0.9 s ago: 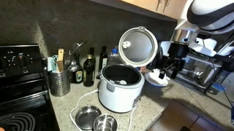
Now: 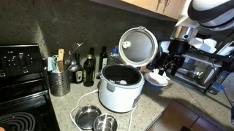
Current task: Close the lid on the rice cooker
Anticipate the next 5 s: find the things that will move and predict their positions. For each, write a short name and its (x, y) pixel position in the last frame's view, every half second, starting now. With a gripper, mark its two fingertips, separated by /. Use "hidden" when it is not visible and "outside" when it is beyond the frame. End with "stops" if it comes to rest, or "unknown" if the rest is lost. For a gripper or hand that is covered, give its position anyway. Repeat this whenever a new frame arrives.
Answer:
rice cooker lid: (138, 47) (138, 47) (138, 47) (138, 47) (138, 47) (138, 47) (138, 47) (138, 47) (137, 47) (136, 48) (134, 50)
gripper: (171, 75)/(161, 74) (169, 59)/(159, 60) (162, 47)/(155, 49) (158, 41)/(152, 44) (158, 40)/(153, 43) (156, 42)/(152, 44) (154, 44)/(152, 45) (153, 43)/(151, 44) (153, 44)/(151, 45) (152, 45)/(150, 48) (150, 48)/(148, 52)

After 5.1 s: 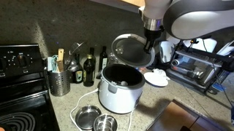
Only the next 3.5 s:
rice cooker lid: (133, 50) (132, 53) (129, 60) (124, 76) stops
gripper: (150, 48)/(148, 53) (149, 52)/(148, 57) (146, 60)/(144, 67) (138, 79)/(137, 95) (142, 81)/(145, 94) (154, 81)/(157, 89) (156, 69)/(156, 73) (155, 68)/(155, 71)

